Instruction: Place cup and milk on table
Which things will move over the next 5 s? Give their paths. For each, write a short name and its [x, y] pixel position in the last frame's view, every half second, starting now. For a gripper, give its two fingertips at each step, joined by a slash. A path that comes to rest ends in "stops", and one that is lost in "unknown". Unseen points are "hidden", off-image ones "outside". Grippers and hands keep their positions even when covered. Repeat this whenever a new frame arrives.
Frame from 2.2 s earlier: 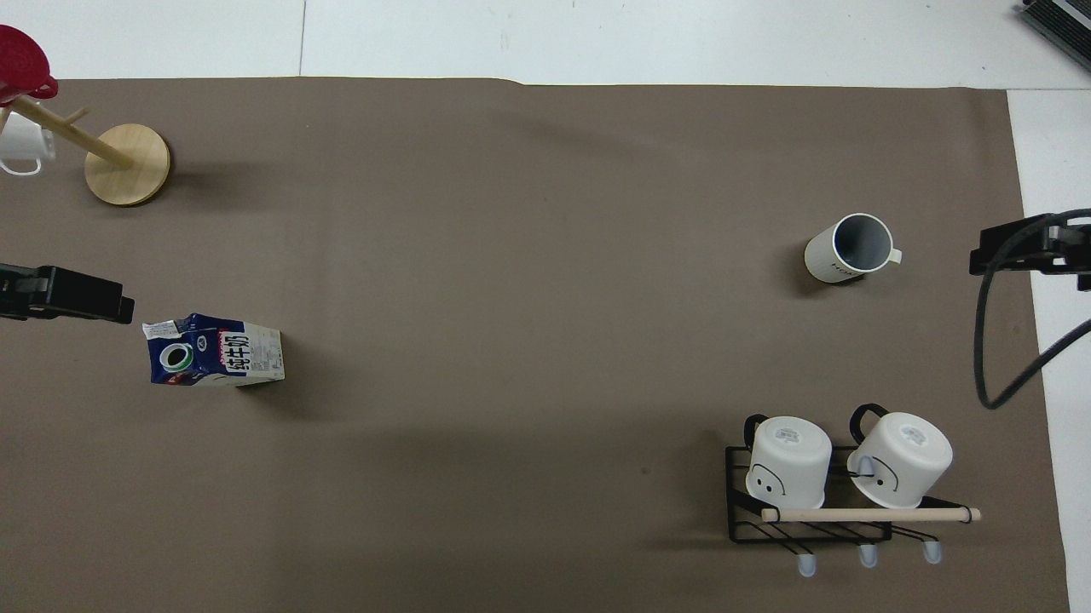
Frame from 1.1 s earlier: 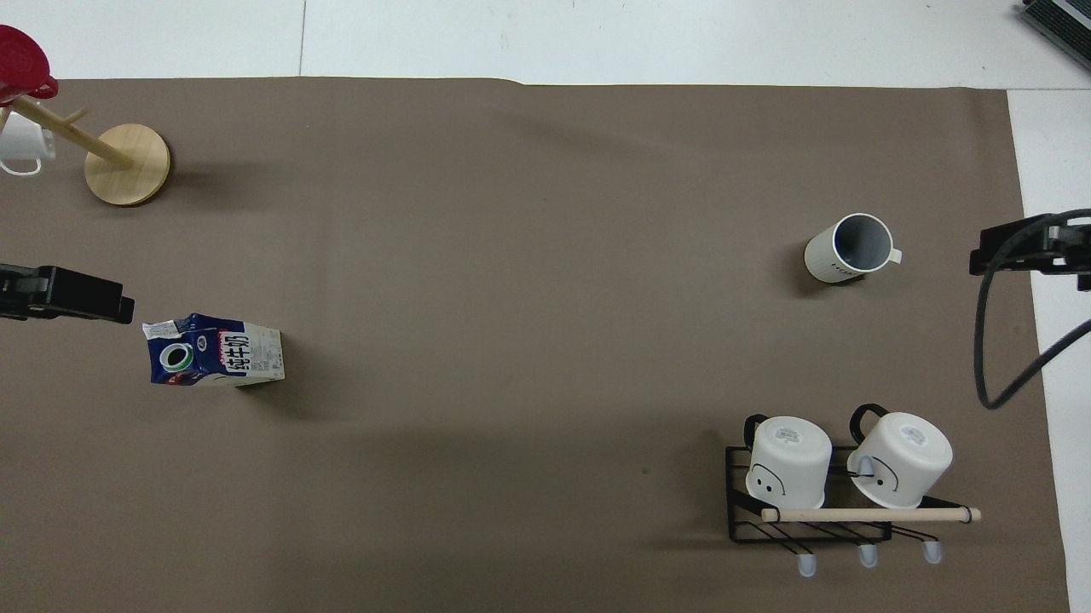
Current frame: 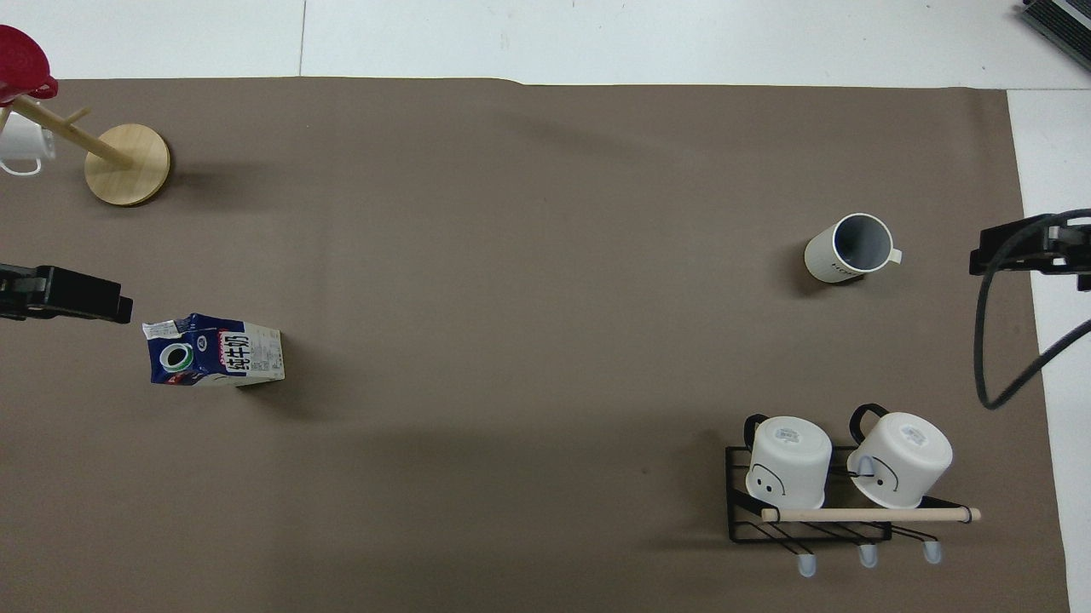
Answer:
white cup with grey interior: [851, 249] [851, 249] [851, 249] [851, 249] [851, 249] [851, 249] [851, 249] [851, 249] [852, 251] [841, 247] [827, 240]
robot's left gripper: [120, 310]/[22, 308] [114, 316]/[17, 317] [113, 327]/[16, 328] [121, 330]/[26, 332] [137, 338]/[46, 340] stops
robot's right gripper: [1082, 278]/[980, 263] [1082, 278]/[980, 263] [1083, 276]/[981, 261] [1051, 248]/[956, 234] [967, 228]/[888, 219] [920, 235]/[851, 228] [889, 240]/[825, 234] [866, 254]/[807, 249] [834, 255]/[824, 254] [823, 248]/[820, 248] [755, 245]/[751, 245]

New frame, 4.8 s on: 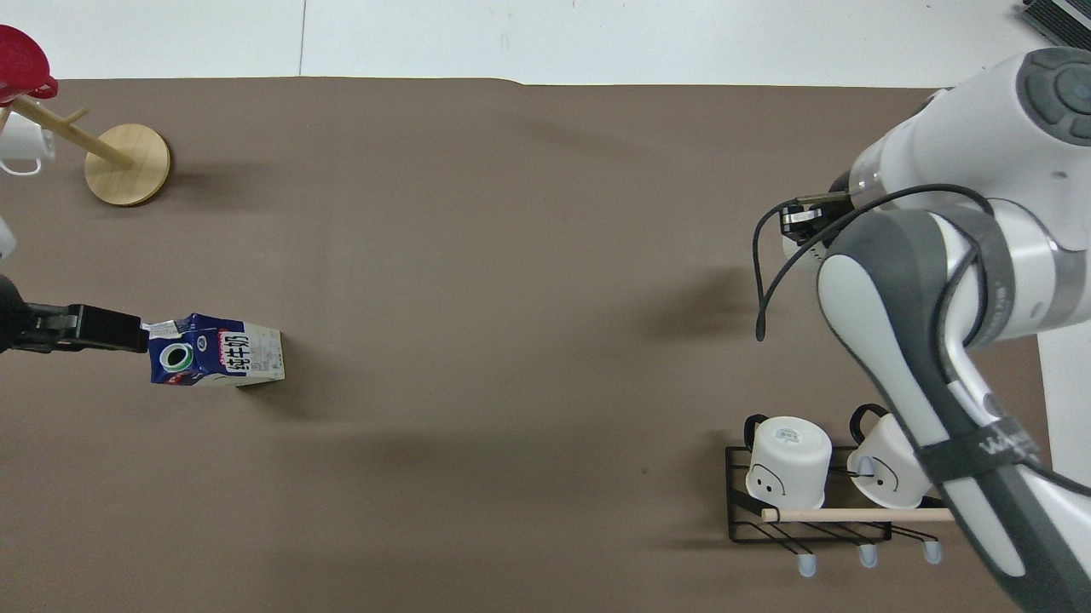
white cup with grey interior: [827, 240] hidden hidden hidden hidden hidden [520, 322] stops
blue and white milk carton: [215, 351] [215, 351] [215, 351] [215, 351] [215, 351] [215, 351] [215, 351] [215, 351] [214, 346] [242, 339] [345, 338]
robot's left gripper: [138, 340]/[47, 342] [138, 340]/[47, 342] [138, 339]/[47, 341] [150, 342]/[62, 344] [177, 342]/[95, 345] [199, 344]/[121, 345] [205, 343]/[131, 344] [206, 344]/[151, 345] [199, 344]/[163, 344] [218, 324]/[181, 328] [339, 330]/[303, 334]
robot's right gripper: [806, 237]/[802, 237] [658, 277]/[654, 278] [556, 311]/[553, 312] [506, 329]/[503, 329] [494, 328]/[490, 329] [515, 325]/[471, 327] [598, 271]/[524, 263] [829, 225]/[742, 206] [999, 232]/[906, 210] [1032, 280]/[930, 256] [1036, 290]/[934, 266]

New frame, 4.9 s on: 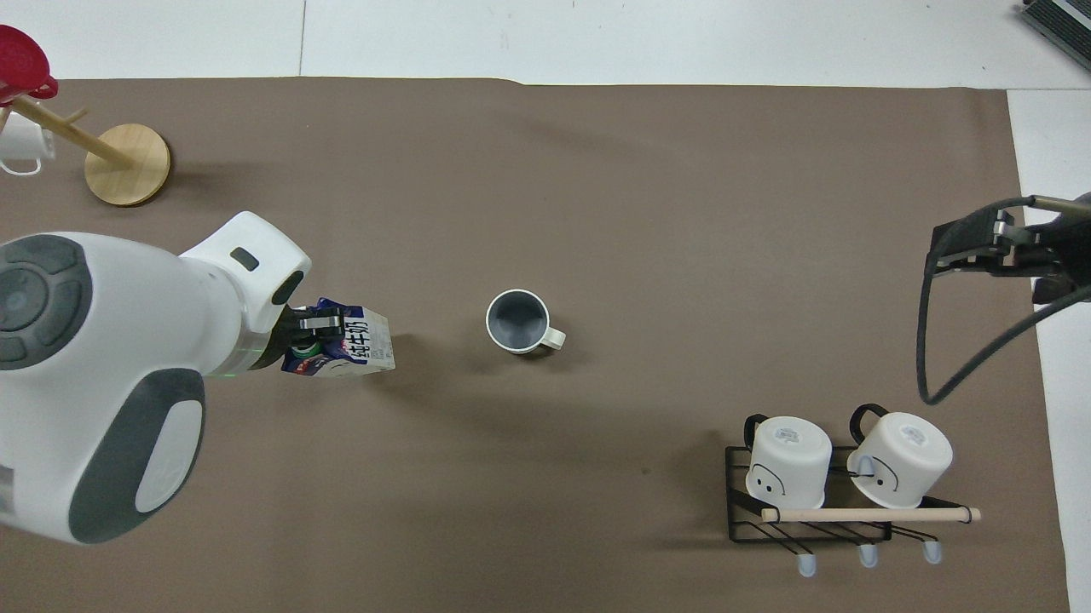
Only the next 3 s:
blue and white milk carton: [338, 339] [381, 335] [392, 332] stops
robot's left gripper: [328, 328]/[292, 333] [378, 322]/[344, 328] [396, 316]/[359, 322] [408, 312]/[336, 323] [339, 318]/[254, 332] [185, 335]/[89, 339] [151, 341]/[50, 344]

